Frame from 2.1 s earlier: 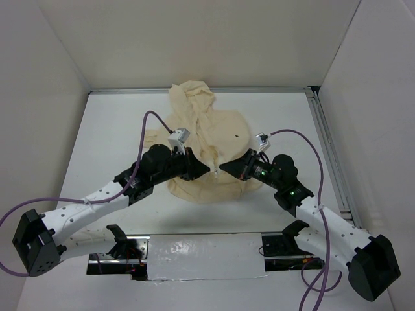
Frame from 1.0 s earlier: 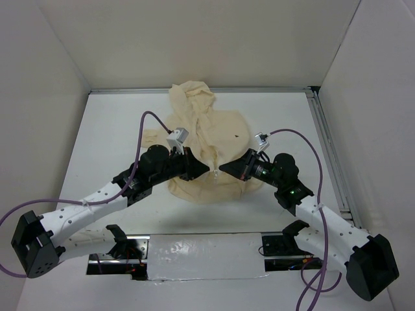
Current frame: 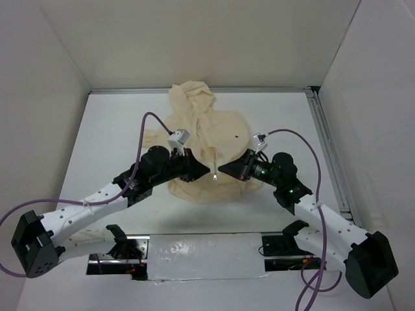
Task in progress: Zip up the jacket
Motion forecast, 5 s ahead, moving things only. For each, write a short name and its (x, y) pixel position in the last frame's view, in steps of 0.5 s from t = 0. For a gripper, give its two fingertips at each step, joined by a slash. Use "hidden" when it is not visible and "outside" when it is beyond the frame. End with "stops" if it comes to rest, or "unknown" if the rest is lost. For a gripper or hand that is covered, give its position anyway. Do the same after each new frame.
cream hooded jacket: (205, 147) (205, 148) (205, 148) (205, 148) (205, 149) (205, 151) (206, 155) (207, 158) stops
robot's left gripper: (208, 168)/(209, 168) (207, 166)/(208, 166) (207, 167)/(208, 167) (207, 168)/(208, 169) (207, 173)/(208, 173) (208, 175)/(211, 177) (211, 178)/(211, 178) (211, 184)/(211, 184) (208, 182)/(208, 182) (209, 181)/(209, 182) (203, 172)/(211, 177)
robot's right gripper: (219, 167)/(219, 167) (220, 167)/(220, 167) (219, 167)/(219, 167) (219, 166)/(219, 166) (218, 165)/(218, 165) (215, 172)/(215, 172) (214, 169)/(214, 169) (214, 165)/(214, 165) (213, 173)/(214, 173) (213, 176)/(213, 176) (214, 177)/(214, 177)

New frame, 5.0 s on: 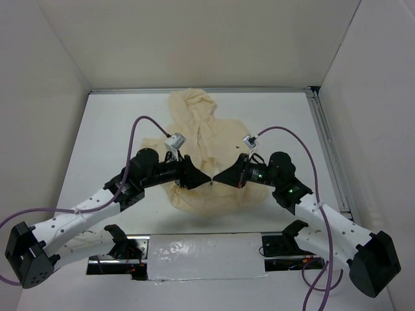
robot's left gripper: (203, 173)/(211, 177) (207, 178)/(211, 181) (208, 177)/(210, 179) (208, 180)/(208, 180) (209, 184)/(209, 184) (209, 181)/(209, 181) (209, 177)/(209, 177) (208, 178)/(208, 178) (207, 179)/(207, 179) (208, 180)/(208, 180) (206, 186)/(206, 186)
robot's right gripper: (214, 177)/(214, 177) (215, 175)/(215, 175) (214, 176)/(214, 176) (212, 176)/(212, 176) (211, 173)/(211, 173) (211, 175)/(216, 174) (212, 187)/(220, 184) (206, 188)/(213, 185) (210, 188)/(210, 188) (207, 181)/(207, 181) (205, 175)/(205, 175)

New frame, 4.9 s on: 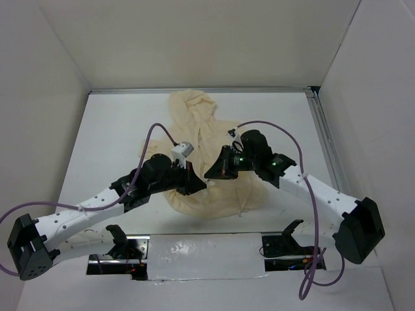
cream hooded jacket: (206, 161) (209, 165) (211, 167) (212, 166) (214, 165) (214, 170) (214, 176) (214, 176) (215, 178) (215, 175) (215, 173)
robot's left gripper: (206, 186)/(206, 186) (201, 204)/(201, 204) (199, 206)/(199, 206) (196, 217)/(196, 217) (194, 212)/(194, 212) (192, 232)/(192, 232) (187, 238)/(187, 238) (188, 234)/(188, 234) (187, 232)/(187, 232) (184, 238)/(184, 238) (175, 235)/(187, 235)
robot's right gripper: (205, 174)/(205, 174) (212, 163)/(212, 163) (213, 137)/(213, 137) (219, 112)/(219, 112) (213, 114)/(213, 114) (220, 135)/(220, 135) (217, 153)/(218, 153) (219, 167)/(219, 167) (221, 178)/(221, 178) (230, 109)/(230, 109) (226, 109)/(230, 112)

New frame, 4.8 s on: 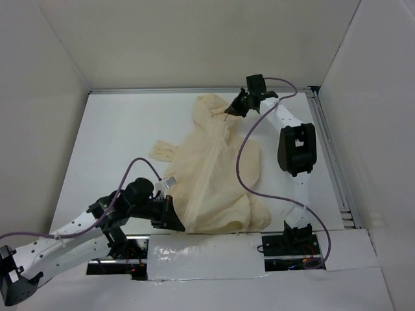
cream hooded jacket: (215, 172) (215, 175) (215, 175) (216, 174) (217, 165) (241, 150) (262, 180) (258, 196) (261, 193) (248, 183) (222, 163)
robot's left gripper: (184, 230)/(184, 230) (177, 205)/(195, 203) (173, 140)/(191, 138) (188, 137)/(191, 138) (182, 120)/(182, 120) (132, 109)/(132, 109) (164, 75)/(164, 75) (184, 136)/(200, 139) (220, 176)/(235, 180) (207, 159)/(207, 159) (185, 141)/(185, 141)
robot's right gripper: (227, 111)/(227, 111) (236, 110)/(251, 117) (248, 132)/(265, 136) (244, 144)/(252, 145) (256, 123)/(256, 123) (304, 116)/(304, 116) (269, 99)/(269, 99) (255, 121)/(274, 126) (274, 156)/(293, 167) (295, 157)/(295, 157) (287, 122)/(291, 124)

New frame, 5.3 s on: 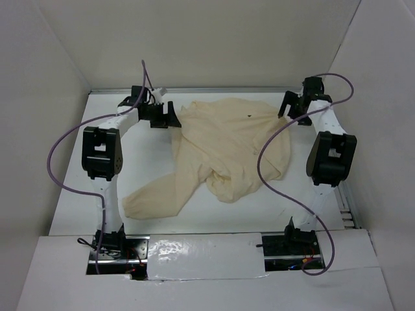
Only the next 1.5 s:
cream hooded jacket: (216, 153) (216, 153) (220, 152) (226, 150)
robot's left gripper: (168, 127)/(181, 126) (182, 147)/(196, 147) (183, 171)/(197, 168) (181, 167)/(195, 164)
robot's right gripper: (279, 117)/(297, 123) (252, 138)/(270, 145) (285, 135)/(285, 135) (298, 123)/(317, 135)

